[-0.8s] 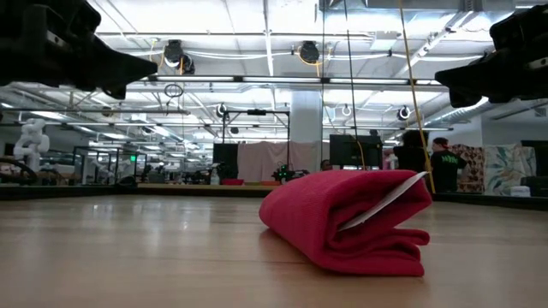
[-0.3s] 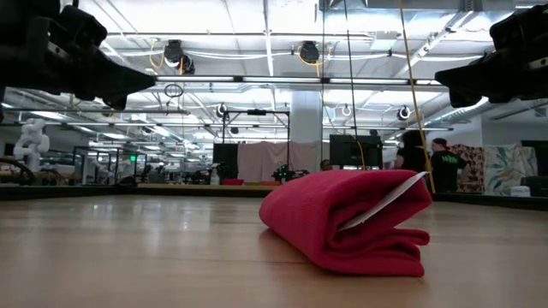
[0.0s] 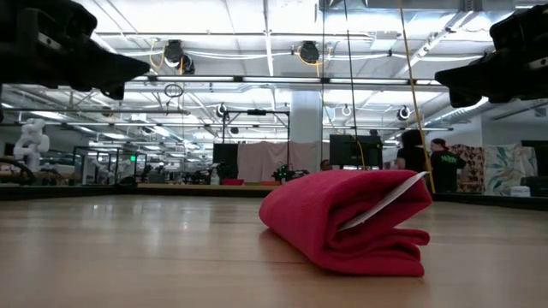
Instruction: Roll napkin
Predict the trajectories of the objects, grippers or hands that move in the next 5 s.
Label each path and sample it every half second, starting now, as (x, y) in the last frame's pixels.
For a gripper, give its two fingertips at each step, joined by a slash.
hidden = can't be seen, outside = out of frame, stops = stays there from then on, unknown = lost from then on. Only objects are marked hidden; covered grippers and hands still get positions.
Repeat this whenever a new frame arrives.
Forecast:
robot's left gripper: (147, 70)/(147, 70) (140, 69)/(140, 69) (139, 77)/(139, 77) (139, 77)/(139, 77) (140, 74)/(138, 73) (140, 73)/(139, 72) (140, 73)/(139, 72) (136, 69)/(134, 68) (131, 66)/(129, 64) stops

